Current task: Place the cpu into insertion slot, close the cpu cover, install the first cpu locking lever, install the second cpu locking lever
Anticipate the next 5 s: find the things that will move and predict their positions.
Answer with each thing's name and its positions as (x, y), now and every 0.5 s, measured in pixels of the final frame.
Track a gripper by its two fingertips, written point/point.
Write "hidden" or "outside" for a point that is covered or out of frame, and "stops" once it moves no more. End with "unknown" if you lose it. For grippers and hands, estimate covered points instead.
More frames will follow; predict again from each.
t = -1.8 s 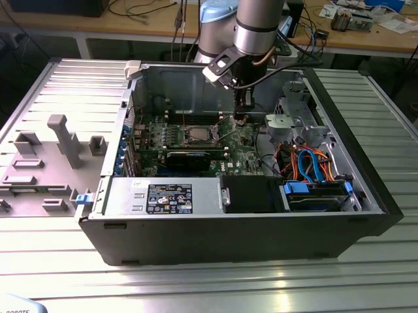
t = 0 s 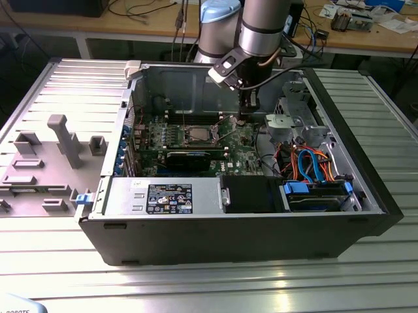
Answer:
gripper: (243, 119)/(243, 119) (242, 123)/(242, 123) (240, 125)/(240, 125) (239, 125)/(239, 125) (238, 125)/(238, 125) stops

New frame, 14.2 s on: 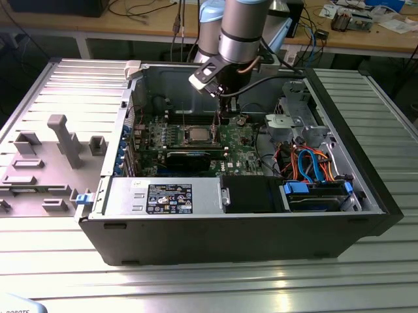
gripper: (223, 123)/(223, 123) (222, 123)/(222, 123) (221, 123)/(221, 123) (220, 123)/(220, 123) (219, 123)/(219, 123) (218, 123)/(218, 123) (217, 123)/(217, 123) (215, 123)/(215, 123) (212, 123)/(212, 123) (211, 124)/(211, 124) (208, 125)/(207, 124)

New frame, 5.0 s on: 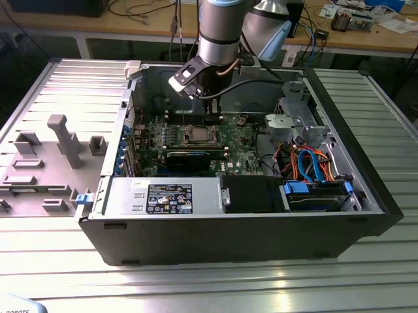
metal CPU socket cover: (207, 125) (205, 126) (204, 127) (203, 128) (202, 130) (201, 131) stops
gripper: (208, 125)/(207, 124) (204, 125)/(204, 125) (200, 127)/(200, 127) (198, 128)/(198, 127) (195, 129)/(195, 129) (193, 131)/(193, 130) (191, 132)/(191, 132) stops

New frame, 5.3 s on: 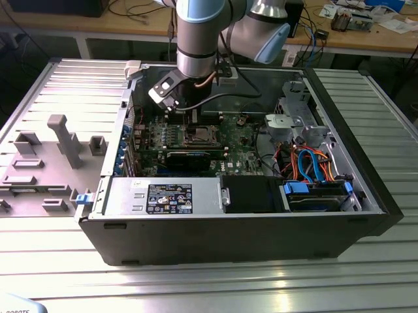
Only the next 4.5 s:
gripper: (193, 133)/(193, 132) (198, 133)/(198, 132) (200, 133)/(200, 132) (201, 133)/(201, 132) (201, 133)/(201, 132) (201, 133)/(201, 132) (201, 132)/(201, 132) (201, 126)/(201, 126) (202, 124)/(202, 123) (202, 119)/(202, 119)

